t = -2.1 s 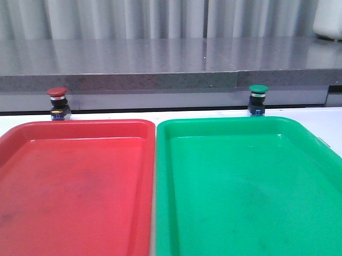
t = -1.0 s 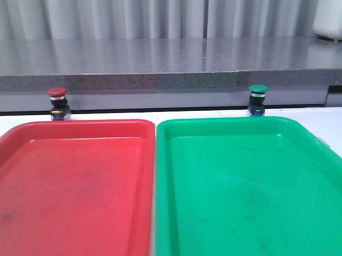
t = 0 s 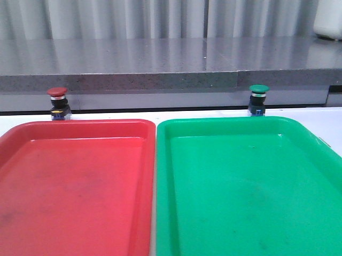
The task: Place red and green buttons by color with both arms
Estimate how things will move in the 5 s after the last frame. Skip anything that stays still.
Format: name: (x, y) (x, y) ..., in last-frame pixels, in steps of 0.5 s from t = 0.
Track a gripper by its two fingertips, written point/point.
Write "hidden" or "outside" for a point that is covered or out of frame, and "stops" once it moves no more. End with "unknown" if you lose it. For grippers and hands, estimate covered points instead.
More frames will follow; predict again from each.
red push button: (59, 105) (59, 105) (59, 105) (59, 105) (59, 105) (60, 105) (52, 87) (46, 107) (45, 157) (44, 168) (44, 169)
robot's left gripper: outside outside outside outside (43, 82)/(73, 83) (58, 99)/(80, 99) (50, 64)/(66, 64) (54, 127)/(74, 129) (45, 154)/(67, 156) (44, 125)/(77, 126) outside

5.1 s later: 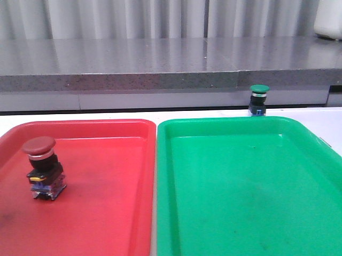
green push button: (258, 101) (258, 101) (258, 101) (258, 101) (258, 101) (258, 101) (258, 101) (262, 74) (266, 64) (262, 114) (259, 156)
robot's right gripper: outside outside outside outside outside (252, 56)/(288, 59) (244, 93)/(274, 97) (249, 96)/(266, 98) (250, 32)/(270, 34) (242, 111)/(266, 111) (233, 148)/(258, 146)

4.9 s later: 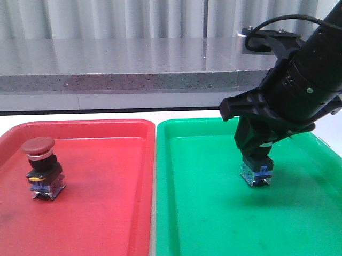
robot's right gripper: (234, 148)/(257, 146) (228, 116)/(272, 116) (296, 6)/(299, 6) outside outside outside outside outside outside outside outside

